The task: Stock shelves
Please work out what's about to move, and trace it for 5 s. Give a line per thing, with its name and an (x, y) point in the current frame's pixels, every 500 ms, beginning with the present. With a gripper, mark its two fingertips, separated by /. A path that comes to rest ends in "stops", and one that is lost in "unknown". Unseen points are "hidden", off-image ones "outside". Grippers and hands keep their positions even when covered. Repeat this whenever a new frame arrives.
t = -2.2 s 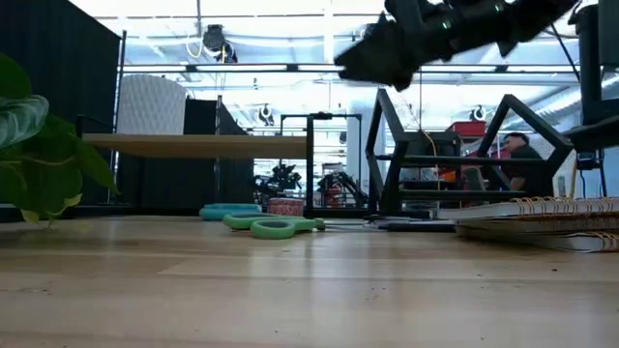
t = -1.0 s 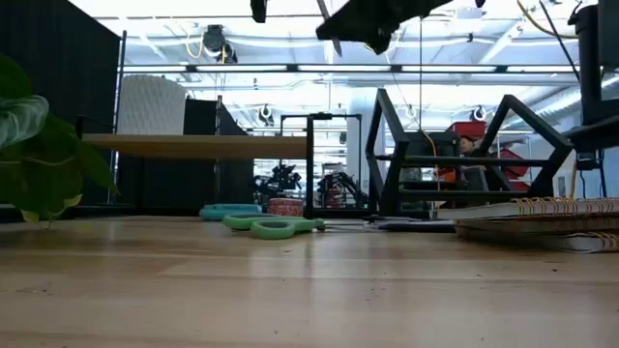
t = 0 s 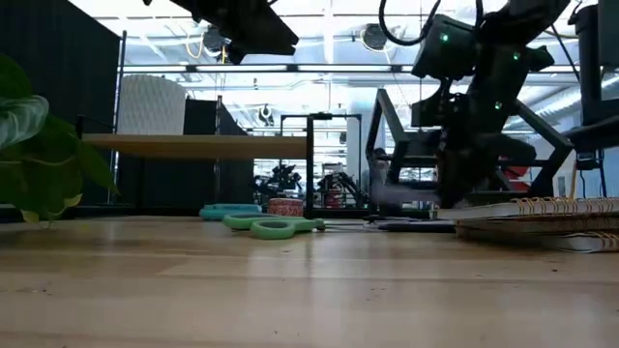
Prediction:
lavender pen: (406, 195) (406, 215) (409, 223) stops
left gripper: (295, 52)/(299, 40) (289, 45)/(294, 32) (250, 44)/(262, 37) (186, 74)/(195, 73) (166, 91)/(179, 91) (164, 100)/(177, 99) (166, 102)/(179, 102) (171, 105)/(182, 104) (175, 103)/(185, 102) (178, 101)/(187, 100) (188, 102)/(193, 100)
right gripper: (442, 205)/(448, 206) (410, 155)/(415, 158) (392, 139)/(397, 144) (385, 134)/(387, 148) (383, 133)/(386, 148) (385, 133)/(388, 148) (385, 133)/(388, 148) (389, 130)/(390, 147) stops

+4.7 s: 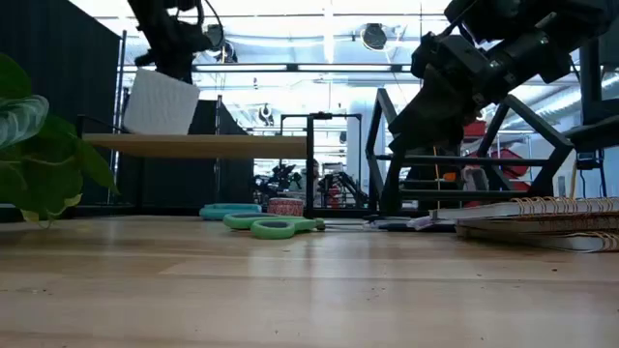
white textured cup: (161, 106) (163, 105) (163, 105) (162, 105) (164, 106) (162, 108) (175, 110) stops
pale periwinkle pen: hidden hidden hidden hidden hidden (183, 100) (197, 76) (239, 19) (326, 44) (375, 137) (396, 179)
left gripper: (180, 101)/(189, 99) (188, 103)/(194, 100) (190, 103)/(194, 101) (190, 103)/(194, 101) (190, 104)/(193, 102) (193, 85)/(197, 82) (198, 56)/(202, 53) (236, 3)/(240, 3) (324, 19)/(327, 16) (378, 112)/(382, 108) (398, 152)/(404, 146)
right gripper: (389, 128)/(389, 146) (390, 128)/(390, 146) (390, 128)/(390, 146) (390, 128)/(390, 146) (390, 128)/(390, 146) (390, 128)/(390, 146) (391, 119)/(391, 139) (401, 75)/(397, 100) (426, 12)/(410, 43) (439, 0)/(420, 24) (439, 0)/(422, 31)

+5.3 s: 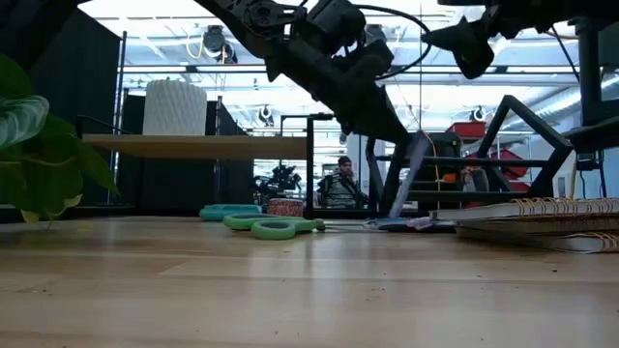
pale periwinkle pen: (408, 177) (400, 220) stops
bright blue pen: hidden hidden hidden hidden hidden hidden hidden hidden hidden (173, 77) (199, 35)
left gripper: (405, 148)/(413, 141) (341, 75)/(352, 68) (209, 31)/(221, 27) (168, 62)/(182, 62) (164, 78)/(178, 78) (163, 83)/(175, 83) (163, 84)/(169, 84) (162, 85)/(167, 85) (163, 79)/(167, 79) (174, 53)/(178, 53) (194, 15)/(198, 15)
right gripper: (437, 1)/(421, 38) (430, 17)/(417, 51) (415, 59)/(408, 84) (398, 106)/(399, 125) (397, 123)/(400, 138) (397, 123)/(400, 138) (397, 123)/(400, 138) (397, 123)/(400, 138) (397, 123)/(400, 138) (390, 109)/(394, 124) (354, 37)/(359, 51)

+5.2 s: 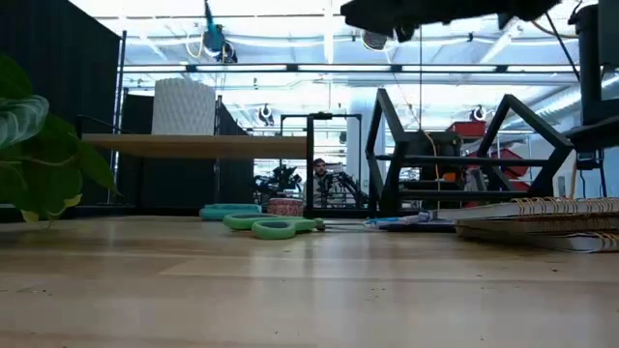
white textured cup: (184, 110) (184, 110) (184, 110) (184, 110) (184, 110) (184, 110) (184, 110) (182, 109) (190, 83) (201, 51) (202, 46)
bright blue pen: (210, 18) (263, 19) (315, 19) (376, 87) (418, 175) (423, 206) (418, 212) stops
left gripper: (202, 0)/(206, 0) (251, 0)/(254, 0) (299, 0)/(302, 0) (270, 14)/(275, 12) (246, 24)/(251, 19) (228, 38)/(235, 34) (198, 61)/(209, 59) (189, 96)/(194, 91) (191, 71)/(195, 65) (194, 31)/(200, 25) (164, 19)/(174, 12)
right gripper: (340, 9)/(345, 21) (329, 18)/(333, 27) (318, 27)/(320, 34) (386, 101)/(390, 104) (447, 183)/(453, 184) (449, 186)/(456, 187) (432, 155)/(438, 157) (428, 152)/(433, 154) (425, 150)/(431, 152) (424, 148)/(429, 150) (449, 166)/(456, 168)

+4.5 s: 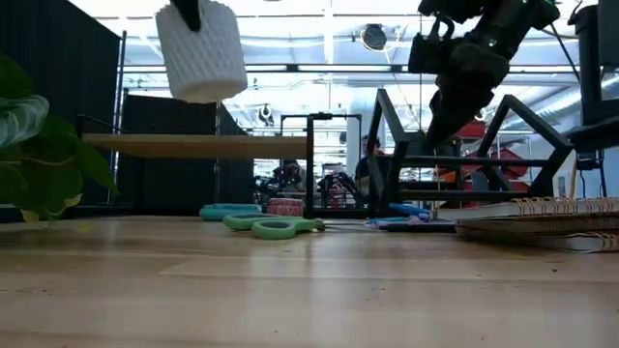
white textured cup: (201, 51) (202, 46) (92, 63) (0, 87) hidden hidden hidden hidden hidden hidden hidden
left gripper: (194, 31)/(200, 25) (164, 19)/(174, 12) outside outside outside outside outside outside (237, 135)/(268, 133) (240, 192)/(279, 189) (251, 197)/(290, 194)
right gripper: (424, 148)/(429, 150) (449, 166)/(456, 168) (503, 170)/(513, 173) (540, 156)/(549, 159) (546, 149)/(555, 153) (525, 134)/(533, 140) (478, 103)/(484, 110) (448, 84)/(449, 100) (448, 100)/(443, 129) (448, 132)/(450, 160) (447, 133)/(448, 160)

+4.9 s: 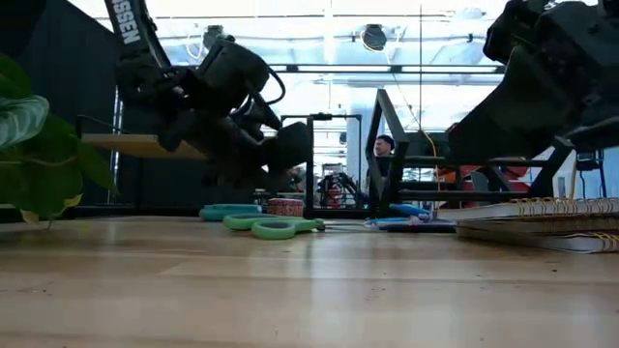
red patterned tape roll: (285, 210) (285, 210) (289, 210) (319, 212) (345, 215) stops
teal oblong case: (230, 212) (230, 212) (230, 212) (230, 212) (230, 212) (230, 212) (230, 212) (230, 212) (230, 212) (244, 213) (262, 214)
left gripper: (251, 194)/(290, 191) (249, 207)/(290, 203) (249, 208)/(295, 205) (281, 201)/(333, 195) (274, 169)/(325, 163) (212, 160)/(258, 156) (211, 201)/(252, 197) (216, 207)/(257, 206) (218, 213)/(259, 212) (223, 210)/(266, 202) (228, 203)/(275, 188)
right gripper: (447, 132)/(449, 160) (446, 133)/(447, 160) (448, 151)/(451, 166) (448, 151)/(451, 166) (449, 153)/(451, 169) (451, 161)/(450, 177) (453, 171)/(449, 185) (453, 175)/(449, 189) stops

